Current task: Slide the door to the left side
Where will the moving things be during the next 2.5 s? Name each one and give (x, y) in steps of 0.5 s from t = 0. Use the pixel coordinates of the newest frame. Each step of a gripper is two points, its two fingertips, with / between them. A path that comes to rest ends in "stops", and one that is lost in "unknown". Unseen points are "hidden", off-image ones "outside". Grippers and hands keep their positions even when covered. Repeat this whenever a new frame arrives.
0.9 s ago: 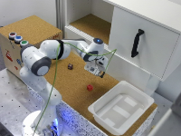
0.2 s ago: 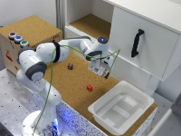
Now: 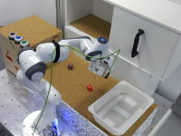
gripper: (106, 70)/(97, 65) (107, 69)/(98, 64) (114, 64)/(105, 59) (120, 59)/(110, 55) (126, 55)/(117, 51) (131, 55)/(121, 50)

